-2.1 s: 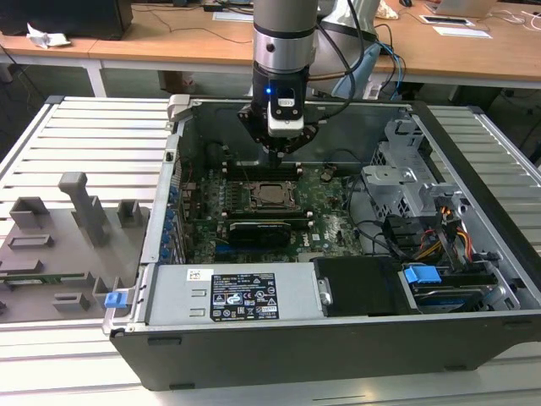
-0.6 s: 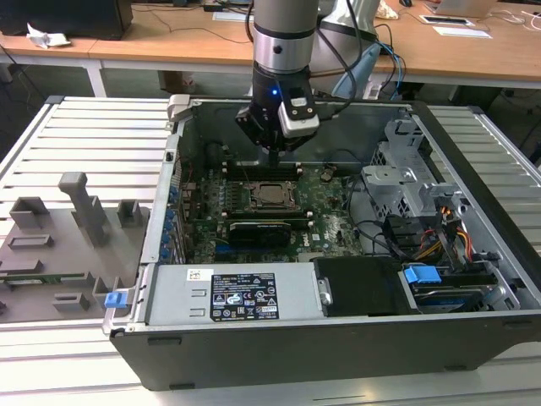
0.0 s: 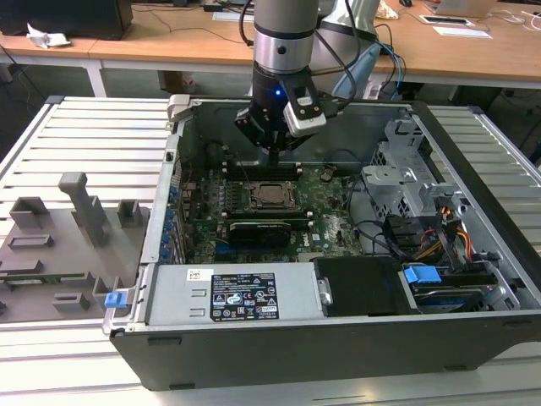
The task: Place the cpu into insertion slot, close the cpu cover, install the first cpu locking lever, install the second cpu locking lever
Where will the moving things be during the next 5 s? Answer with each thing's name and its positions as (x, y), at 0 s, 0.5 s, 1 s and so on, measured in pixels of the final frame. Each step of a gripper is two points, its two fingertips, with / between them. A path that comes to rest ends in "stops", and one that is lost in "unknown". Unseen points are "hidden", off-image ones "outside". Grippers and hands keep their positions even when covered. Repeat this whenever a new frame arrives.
gripper: (274, 166)/(273, 166) (273, 166)/(273, 166) (273, 166)/(273, 166) (273, 166)/(273, 166) (273, 166)/(273, 166) (271, 166)/(271, 166) (271, 166)/(271, 166) (270, 166)/(270, 166) (267, 167)/(267, 167) (263, 167)/(262, 167) (258, 167)/(258, 167)

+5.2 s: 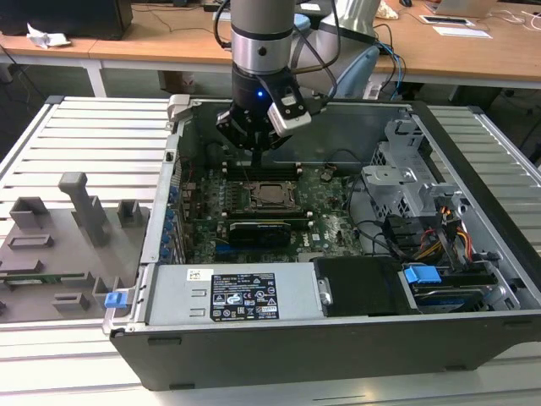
gripper: (257, 167)/(257, 167) (256, 168)/(256, 168) (253, 168)/(253, 168) (252, 168)/(252, 168) (250, 168)/(250, 168) (248, 169)/(248, 169) (241, 169)/(241, 169) (237, 169)/(237, 169) (234, 169)/(234, 169) (232, 167)/(232, 167) (232, 165)/(232, 165)

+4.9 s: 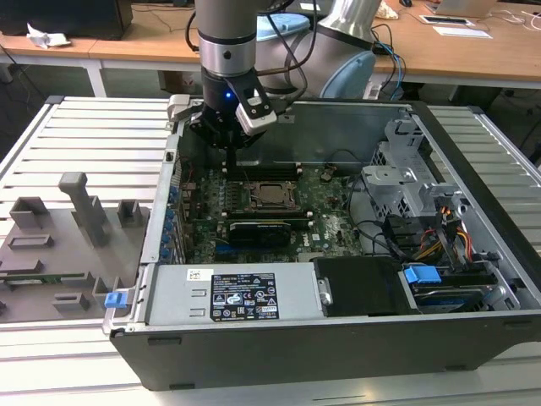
metal CPU locking lever: (244, 172) (245, 171) (246, 171) (246, 171) (248, 170) (249, 170) (252, 171) (256, 172) (260, 173) (264, 174) (267, 175)
gripper: (232, 165)/(232, 165) (234, 164)/(234, 164) (236, 164)/(236, 164) (240, 164)/(239, 164) (242, 164)/(241, 164) (243, 164)/(243, 164) (246, 164)/(245, 164) (248, 164)/(248, 164) stops

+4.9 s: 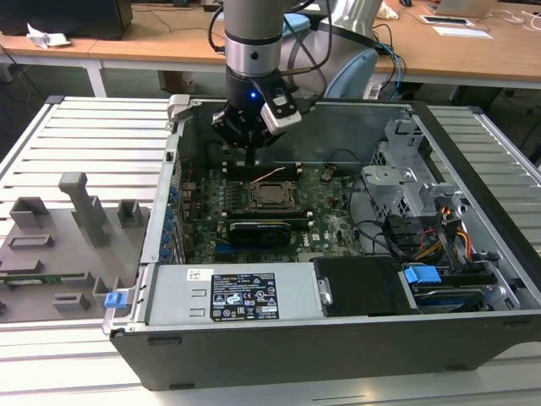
gripper: (251, 164)/(250, 164) (251, 163)/(251, 163) (252, 165)/(251, 165) (256, 169)/(255, 169) (259, 170)/(258, 170) (259, 171)/(258, 171) (259, 171)/(258, 171) (263, 172)/(263, 172) (264, 172)/(264, 172) stops

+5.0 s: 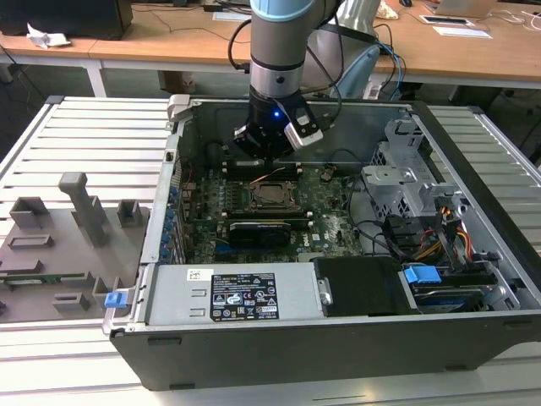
gripper: (267, 173)/(267, 173) (270, 173)/(270, 173) (272, 173)/(272, 173) (273, 173)/(273, 173) (275, 174)/(275, 174) (277, 174)/(276, 174) (277, 174)/(277, 174) (278, 174)/(278, 174) (278, 176)/(278, 176) stops

